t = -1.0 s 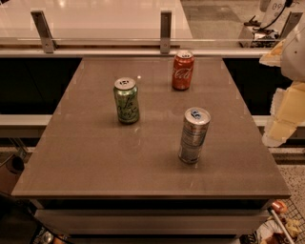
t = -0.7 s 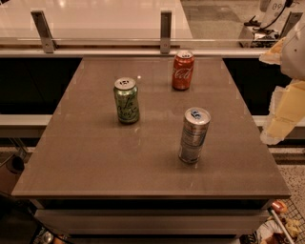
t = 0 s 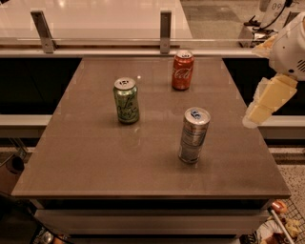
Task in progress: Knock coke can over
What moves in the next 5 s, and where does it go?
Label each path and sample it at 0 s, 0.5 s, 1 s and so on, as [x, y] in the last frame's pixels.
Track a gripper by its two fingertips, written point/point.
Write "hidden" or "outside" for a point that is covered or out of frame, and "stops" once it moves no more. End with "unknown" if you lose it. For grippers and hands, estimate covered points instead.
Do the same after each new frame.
robot gripper: [248, 124]/[254, 51] [233, 110]/[248, 45] [222, 97]/[244, 41] [209, 88]/[232, 41] [195, 80]/[220, 40] [188, 80]/[213, 45] [184, 79]/[209, 47] [180, 78]/[205, 48] [175, 77]/[199, 50] [174, 73]/[189, 53] [174, 69]/[185, 54]

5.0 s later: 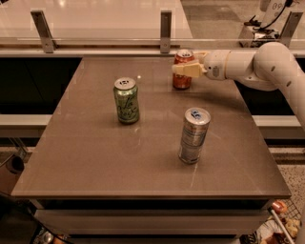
red Coke can: [183, 70] [182, 69] [181, 70] [184, 66] [193, 57] [198, 54] [199, 56] [198, 66] [197, 76] [195, 82] [194, 83]
robot gripper: [174, 69]/[185, 54] [173, 69]/[184, 54] [172, 69]/[183, 54] [175, 65]/[185, 51] [183, 57]/[192, 42] [186, 56]/[194, 41] [187, 59]/[194, 43] [186, 69]/[193, 54] [185, 81]/[191, 65] [181, 89]/[188, 73] [181, 91]/[187, 74]

